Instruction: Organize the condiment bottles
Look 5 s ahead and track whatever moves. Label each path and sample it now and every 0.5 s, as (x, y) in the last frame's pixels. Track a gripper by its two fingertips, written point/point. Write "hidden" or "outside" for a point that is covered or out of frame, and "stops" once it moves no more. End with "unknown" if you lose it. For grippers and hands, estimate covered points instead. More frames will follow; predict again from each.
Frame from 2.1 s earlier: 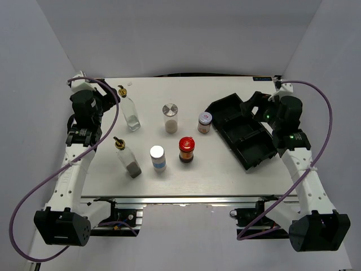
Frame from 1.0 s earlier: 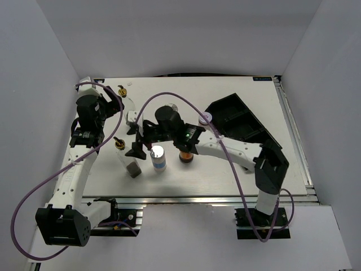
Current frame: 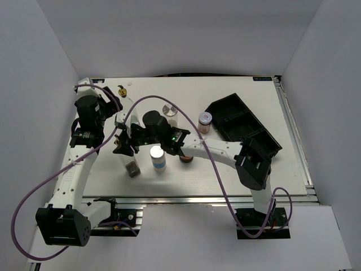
glass pourer bottle with dark contents: (127, 158) (147, 132) (211, 78) (229, 78) (234, 82) (237, 86) (239, 91) (239, 93) (239, 93) (239, 93) hidden
clear glass pourer bottle: (129, 111) (129, 111) (129, 111) (129, 111) (129, 111) (129, 111) (129, 111) (130, 110) (131, 102) (147, 86) (158, 88)
robot's left gripper: (99, 106)/(117, 98) (97, 100)/(115, 92) (108, 97)/(126, 93) (114, 100)/(131, 97) (114, 94)/(131, 92) (117, 98)/(134, 95) (116, 95)/(131, 92) (120, 92)/(128, 91) (123, 82)/(130, 82) (151, 62)/(158, 65) (164, 59)/(170, 64)
robot's right gripper: (112, 151)/(114, 143) (133, 118)/(135, 107) (204, 52)/(212, 47) (225, 58)/(233, 56) (233, 61)/(241, 60) (237, 67)/(245, 67) (237, 75)/(246, 76) (234, 73)/(252, 76) (238, 61)/(259, 60) (206, 90)/(215, 72) (173, 103)/(177, 85)

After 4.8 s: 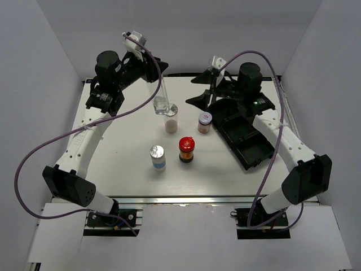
clear glass pourer bottle: (157, 87) (159, 90) (159, 90) (161, 86) (203, 77) (217, 81) (221, 87) (223, 91) (223, 97) (226, 102) (227, 104)
robot's left gripper: (161, 59)/(168, 63) (165, 60)/(171, 64) (166, 60)/(172, 65) (161, 58)/(176, 70) (146, 66)/(164, 75) (127, 96)/(146, 94) (117, 108)/(136, 104) (119, 112)/(138, 108) stops
robot's right gripper: (185, 100)/(190, 81) (157, 105)/(161, 87) (148, 94)/(153, 83) (149, 88)/(155, 78) (193, 74)/(203, 67) (206, 82)/(217, 76) (212, 84)/(224, 80) (216, 88)/(227, 84) (215, 98)/(226, 94) (217, 99)/(229, 95) (221, 88)/(236, 83)

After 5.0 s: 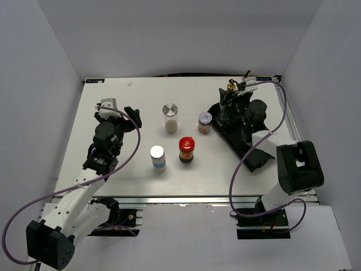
red-lidded sauce jar: (187, 150) (187, 150) (187, 150) (187, 150) (187, 150) (201, 145) (237, 125) (248, 119) stops
robot's left gripper: (118, 112)/(137, 109) (118, 113)/(137, 110) (118, 116)/(137, 112) (118, 119)/(136, 114) (117, 120)/(135, 115) (115, 123)/(134, 117) stops
robot's right gripper: (221, 88)/(237, 83) (225, 81)/(244, 78) (217, 91)/(235, 83) (176, 137)/(187, 124) (178, 149)/(190, 138) (189, 148)/(201, 139) (234, 117)/(250, 116) (243, 115)/(258, 116) (242, 112)/(259, 114) (245, 101)/(264, 103) (193, 113)/(209, 104)

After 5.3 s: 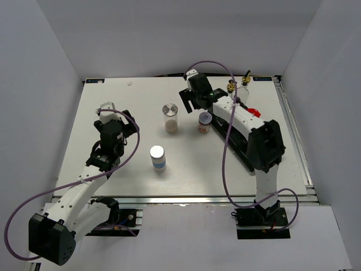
small white-lidded jar: (205, 123) (206, 123) (210, 128) (219, 131) (236, 129) (237, 129) (237, 130) (237, 131) hidden hidden hidden
glass shaker with silver lid: (170, 118) (170, 118) (170, 118) (170, 118) (170, 118) (170, 118) (170, 118) (170, 118) (171, 118) (180, 119) (224, 127)
robot's right gripper: (190, 107)/(205, 99) (198, 118)/(212, 112) (195, 129)/(207, 124) (215, 131)/(228, 127) (230, 127)/(243, 126) (230, 129)/(244, 128) (230, 124)/(247, 124) (189, 122)/(204, 113) (164, 119)/(176, 109) (168, 117)/(179, 109) (211, 120)/(227, 115)

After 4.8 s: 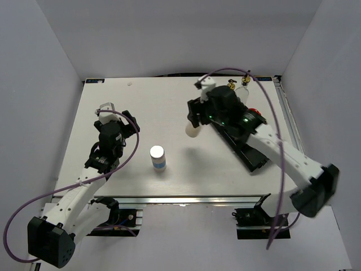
glass shaker with silver lid: (195, 121) (259, 133) (269, 137) (267, 141) (269, 140) (269, 140) hidden (269, 140) (269, 140) (269, 140) hidden
blue-labelled shaker: (158, 159) (158, 159) (158, 159) (158, 159) (158, 159) (158, 159) (158, 159) (158, 159) (172, 152) (212, 137) (253, 144)
robot's left gripper: (115, 124)/(134, 118) (115, 124)/(134, 118) (115, 124)/(133, 117) (115, 124)/(133, 118) (115, 124)/(133, 118) (115, 124)/(133, 118) (118, 120)/(136, 114) (116, 121)/(134, 114) (113, 121)/(131, 114) (116, 117)/(133, 110) (121, 117)/(139, 111)
robot's right gripper: (188, 116)/(202, 109) (254, 121)/(272, 124) (266, 125)/(282, 131) (264, 130)/(279, 136) (268, 127)/(283, 133) (267, 122)/(286, 129) (210, 119)/(228, 111) (167, 163)/(173, 148) (152, 161)/(157, 150) (202, 134)/(215, 129) (248, 135)/(263, 138)

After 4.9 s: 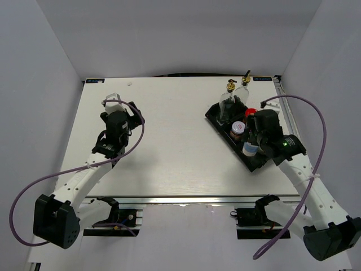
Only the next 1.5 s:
blue-labelled shaker: (252, 143) (258, 149) stops
robot's right gripper: (245, 134)/(261, 136) (252, 140)/(266, 144) (249, 138)/(267, 144) (264, 110)/(283, 119)

